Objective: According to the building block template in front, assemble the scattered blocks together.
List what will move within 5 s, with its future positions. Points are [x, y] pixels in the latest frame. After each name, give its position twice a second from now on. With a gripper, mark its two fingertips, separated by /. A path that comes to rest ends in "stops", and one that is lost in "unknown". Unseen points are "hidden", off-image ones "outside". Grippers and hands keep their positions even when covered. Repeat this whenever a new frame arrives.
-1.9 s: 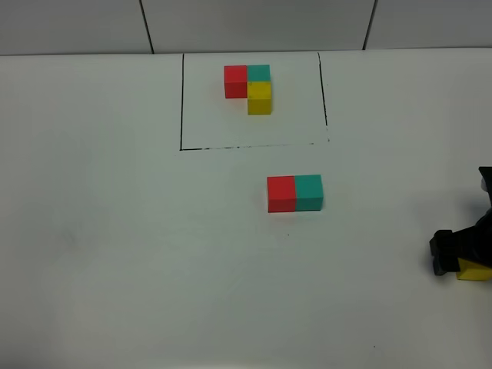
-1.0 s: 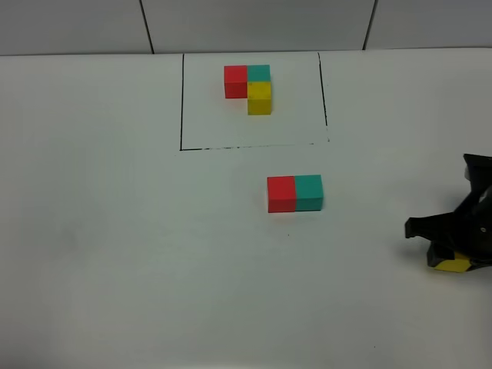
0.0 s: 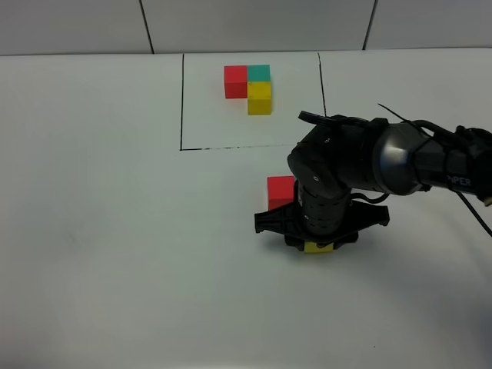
yellow block: [318, 234] [311, 228] [314, 226] [312, 225] [310, 223] [309, 217] [308, 216] [307, 213] [305, 210] stops
black robot gripper: [301, 245]/[337, 244] [293, 240]/[329, 237] [297, 239]/[332, 234] [295, 238]/[330, 233] [293, 235]/[329, 232] [292, 230]/[327, 227] [292, 229]/[327, 226] [283, 225]/[328, 222] [272, 220]/[332, 218] [270, 212]/[341, 209] [282, 185]/[358, 179]

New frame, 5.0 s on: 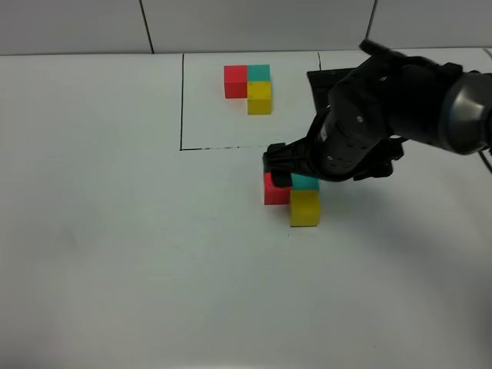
black robot gripper: [283, 183]/[360, 177] [409, 168]/[487, 165] [444, 138]/[490, 136] outside outside outside outside outside outside outside outside

